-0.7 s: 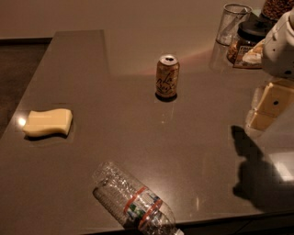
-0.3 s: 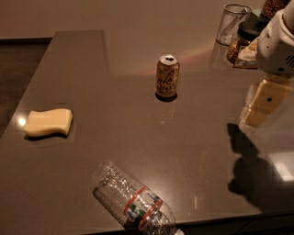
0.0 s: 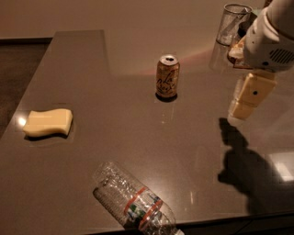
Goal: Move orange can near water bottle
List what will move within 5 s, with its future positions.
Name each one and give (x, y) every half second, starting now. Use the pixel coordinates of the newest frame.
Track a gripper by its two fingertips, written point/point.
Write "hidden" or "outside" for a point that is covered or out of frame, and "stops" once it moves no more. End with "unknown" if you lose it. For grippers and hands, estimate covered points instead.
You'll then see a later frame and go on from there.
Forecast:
orange soda can: (167, 77) (167, 77) (167, 77) (167, 77) (167, 77) (166, 77) (165, 78) (170, 83) (174, 102) (175, 125) (171, 141)
robot gripper: (233, 123)/(229, 53) (214, 114)/(214, 52) (196, 103)/(201, 48) (183, 93)/(191, 45) (174, 90)/(185, 46) (166, 87)/(174, 54) (159, 84)/(163, 61) (164, 90)/(166, 66) (170, 111)/(170, 82) (174, 136)/(170, 102) (171, 154)/(163, 117)

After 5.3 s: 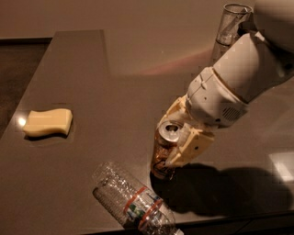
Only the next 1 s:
orange soda can: (167, 151) (164, 158) (164, 159)
robot gripper: (167, 165)/(158, 126) (169, 180)/(153, 128) (184, 201)/(153, 112)

